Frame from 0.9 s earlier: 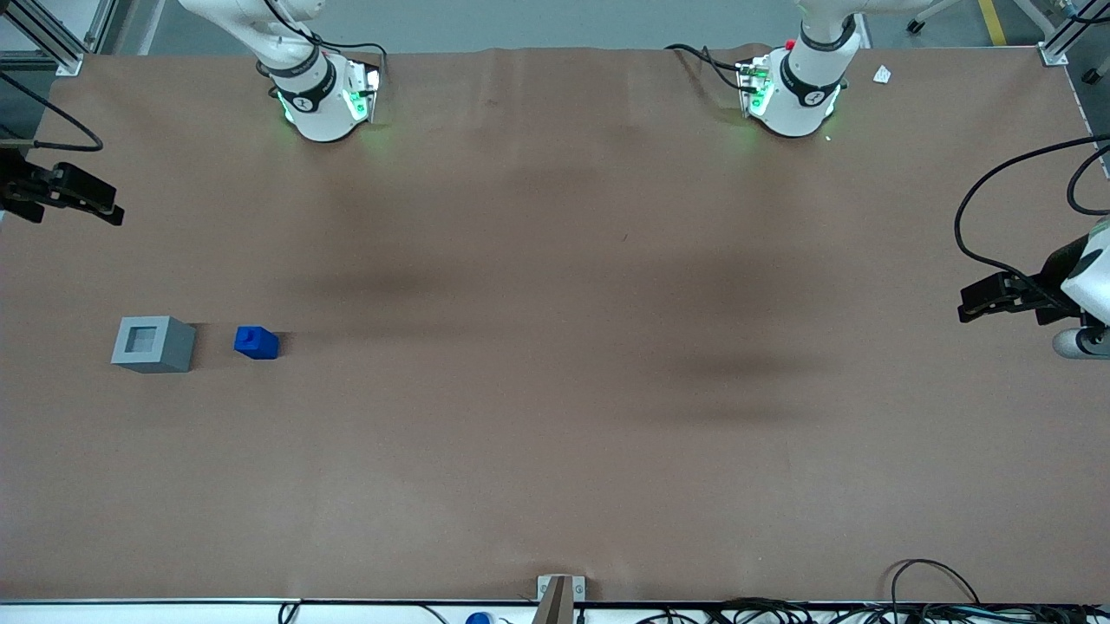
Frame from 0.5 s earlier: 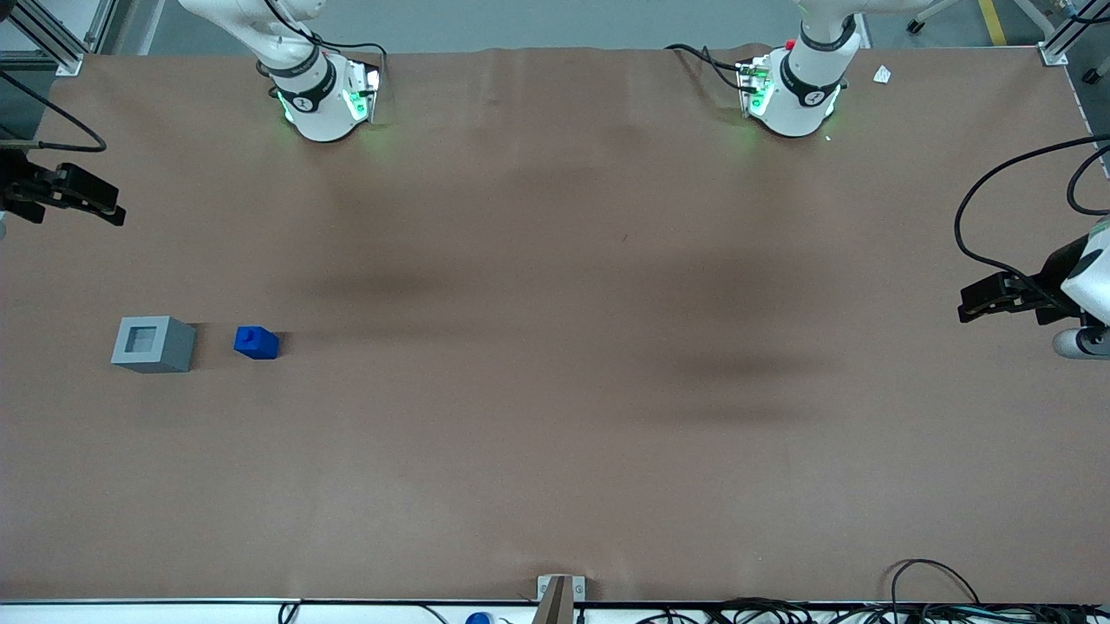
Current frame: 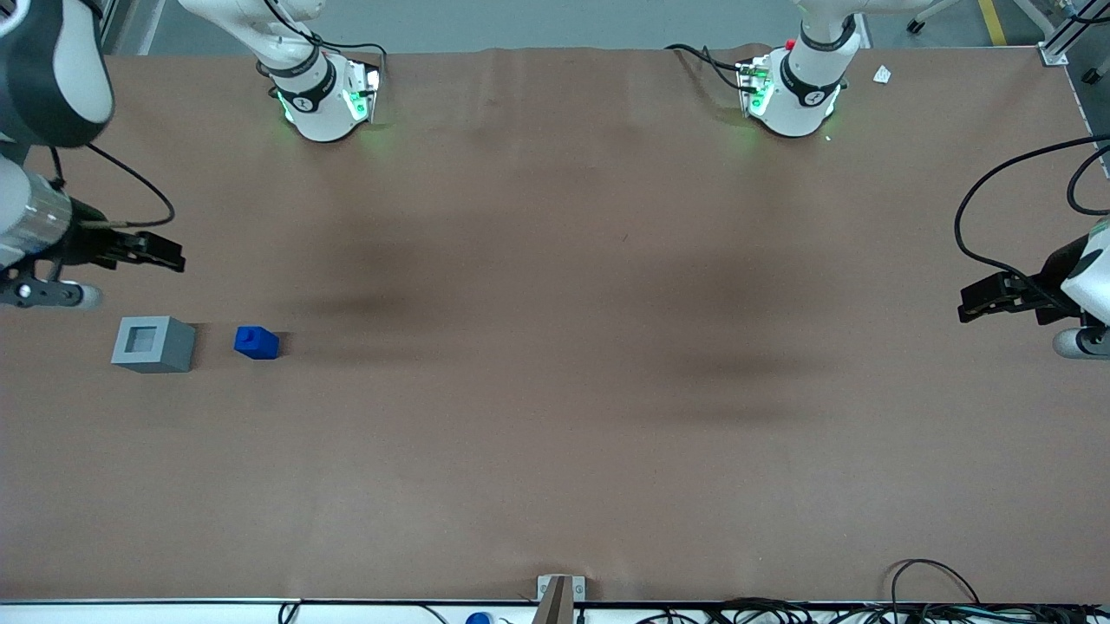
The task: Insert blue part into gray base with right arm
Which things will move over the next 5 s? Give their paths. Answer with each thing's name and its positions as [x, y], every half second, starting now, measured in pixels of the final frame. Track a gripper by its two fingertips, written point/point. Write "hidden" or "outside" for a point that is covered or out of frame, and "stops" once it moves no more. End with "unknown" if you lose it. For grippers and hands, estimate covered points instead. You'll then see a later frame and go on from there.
blue part: [257, 343] [257, 343] [257, 343] [257, 343] [256, 343] [254, 343] [249, 340] [196, 338] [168, 333] [148, 331] [129, 331]
gripper: [119, 263]/[181, 265] [169, 294]/[223, 296] [216, 323]/[264, 323] [226, 337]/[272, 334] [224, 340]/[267, 338] [236, 341]/[260, 340] [233, 338]/[257, 337] [176, 337]/[201, 334] [149, 332]/[174, 328] [127, 332]/[153, 328] [109, 330]/[135, 327]

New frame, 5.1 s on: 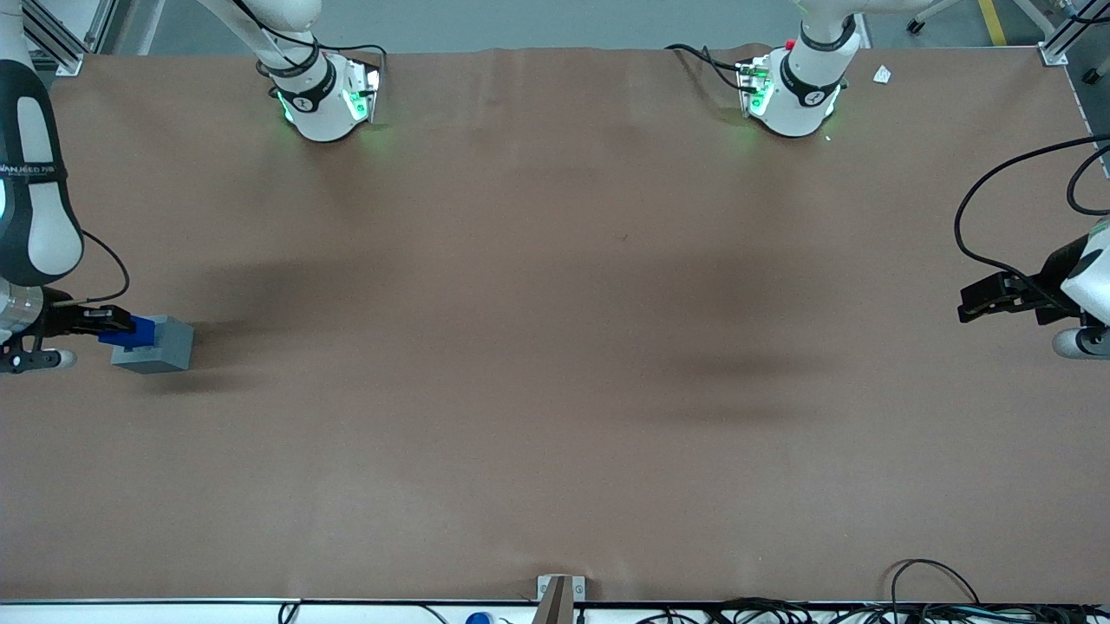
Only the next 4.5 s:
gripper: [108, 331]/[134, 328] [107, 335]/[133, 332] [106, 335]/[132, 333] [106, 337]/[131, 335] [104, 342]/[129, 340] [101, 344]/[135, 341] [102, 339]/[147, 336] [28, 294]/[80, 291] [20, 245]/[81, 247] [44, 215]/[112, 213]

